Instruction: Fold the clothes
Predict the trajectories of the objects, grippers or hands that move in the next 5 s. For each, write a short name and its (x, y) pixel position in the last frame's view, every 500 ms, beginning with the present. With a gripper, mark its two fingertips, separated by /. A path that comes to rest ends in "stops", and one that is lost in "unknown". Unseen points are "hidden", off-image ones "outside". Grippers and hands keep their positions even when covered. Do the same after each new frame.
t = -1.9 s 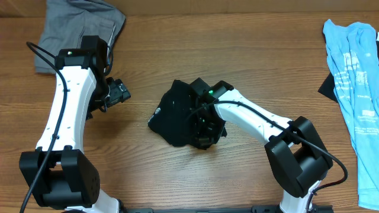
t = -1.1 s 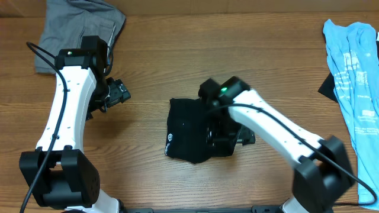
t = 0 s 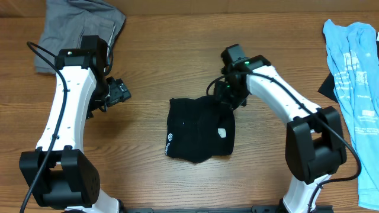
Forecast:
folded black garment: (201, 129) (201, 129) (201, 129) (204, 129) (208, 128) (209, 128) (225, 128) (231, 128) (237, 131) (245, 137) (245, 137)
robot's left gripper: (93, 116)/(121, 101) (93, 115)/(121, 100) (94, 113)/(122, 98) (94, 113)/(122, 98) (94, 113)/(122, 98) (95, 113)/(122, 98) (95, 113)/(122, 98) (95, 113)/(122, 98) (99, 117)/(126, 102) (127, 103)/(153, 92) (200, 94)/(224, 98)
robot's right gripper: (218, 105)/(223, 106) (237, 109)/(238, 109) (212, 98)/(214, 99) (231, 126)/(231, 126) (255, 109)/(255, 109) (215, 111)/(217, 112) (238, 123)/(238, 123) (246, 102)/(253, 105) (219, 143)/(222, 144) (239, 139)/(244, 141) (241, 122)/(269, 127)

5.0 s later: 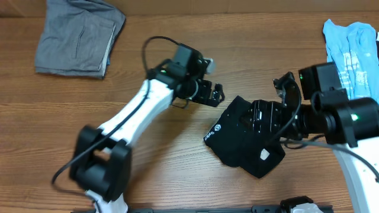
folded black garment: (245, 137) (245, 137) (245, 136) (237, 127) (207, 100) (165, 67) (122, 35) (107, 28) (99, 27) (94, 27) (92, 28)
robot's left gripper: (199, 93)/(223, 97) (211, 113)/(230, 114) (223, 124)/(238, 125) (226, 127)/(227, 127) (180, 77)/(181, 77) (138, 52)/(139, 52) (107, 29)/(109, 29) (85, 19)/(87, 19) (69, 17)/(71, 17) (71, 23)/(73, 23) (68, 24)/(70, 24)
robot's right gripper: (241, 122)/(269, 127) (245, 124)/(273, 128) (246, 125)/(274, 128) (247, 125)/(276, 129) (248, 126)/(278, 131) (249, 124)/(279, 132) (248, 123)/(278, 133) (249, 123)/(279, 133) (247, 122)/(277, 132) (249, 121)/(280, 131) (251, 120)/(282, 130)

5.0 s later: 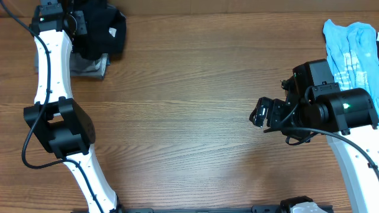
folded black garment: (92, 28) (81, 29) (72, 30) (70, 31) (70, 31) (73, 31) stops
robot's left gripper: (68, 24)/(70, 24) (55, 27)/(57, 27) (48, 34)/(54, 33) (31, 41)/(59, 35) (45, 8)/(45, 7) (84, 31)/(84, 31) (74, 13)/(74, 13) (48, 42)/(48, 42) (58, 58)/(58, 58) (28, 25)/(59, 8) (63, 55)/(95, 41)
robot's right gripper: (251, 120)/(282, 130) (251, 120)/(282, 129) (250, 120)/(281, 131) (250, 121)/(281, 131) (250, 121)/(281, 131) (251, 121)/(281, 131) (251, 121)/(282, 131) (251, 121)/(281, 131) (251, 121)/(282, 131) (254, 118)/(285, 127) (271, 150)/(302, 153)

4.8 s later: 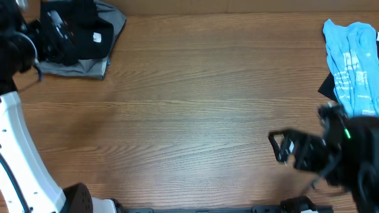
robot's left gripper: (43, 46)/(75, 28) (79, 80)/(113, 74) (90, 145)/(128, 148) (95, 153)/(131, 155) (95, 153)/(131, 155) (95, 153)/(131, 155) (96, 153)/(131, 155) (95, 153)/(131, 155) (96, 153)/(131, 155) (96, 153)/(131, 155) (103, 151)/(134, 149)
robot's right gripper: (269, 137)/(301, 143) (268, 153)/(296, 156) (276, 140)/(306, 146) (277, 141)/(307, 147) (277, 141)/(307, 147) (282, 136)/(313, 139) (270, 120)/(298, 118) stops

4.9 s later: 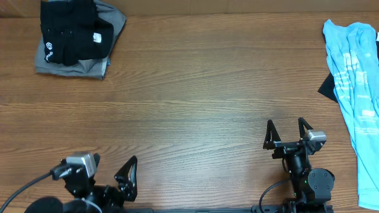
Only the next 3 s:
robot's left gripper: (99, 155)/(133, 155) (112, 129)/(141, 134) (100, 121)/(129, 121) (95, 128)/(125, 123) stops

